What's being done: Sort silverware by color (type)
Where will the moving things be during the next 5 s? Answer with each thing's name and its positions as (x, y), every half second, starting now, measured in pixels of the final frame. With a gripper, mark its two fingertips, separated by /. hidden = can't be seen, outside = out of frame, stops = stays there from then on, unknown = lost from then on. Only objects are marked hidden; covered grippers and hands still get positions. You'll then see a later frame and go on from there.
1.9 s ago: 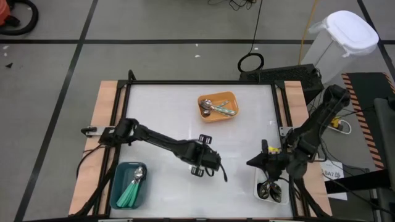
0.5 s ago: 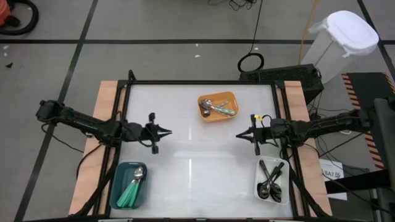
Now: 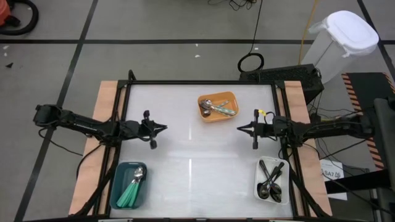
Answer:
robot's left gripper: (167, 127)/(167, 128) (167, 129)/(168, 130) (164, 129)/(164, 130) (160, 128)/(161, 129) (159, 127)/(159, 128) (159, 126)/(159, 127) (159, 125)/(159, 126) (157, 125)/(158, 126) (154, 128)/(154, 129) (155, 131)/(155, 132) (155, 133)/(155, 134)
robot's right gripper: (237, 128)/(237, 128) (237, 130)/(237, 130) (237, 128)/(237, 128) (238, 127)/(238, 127) (240, 128)/(240, 128) (245, 125)/(245, 125) (246, 132)/(246, 132) (246, 137)/(246, 137) stops

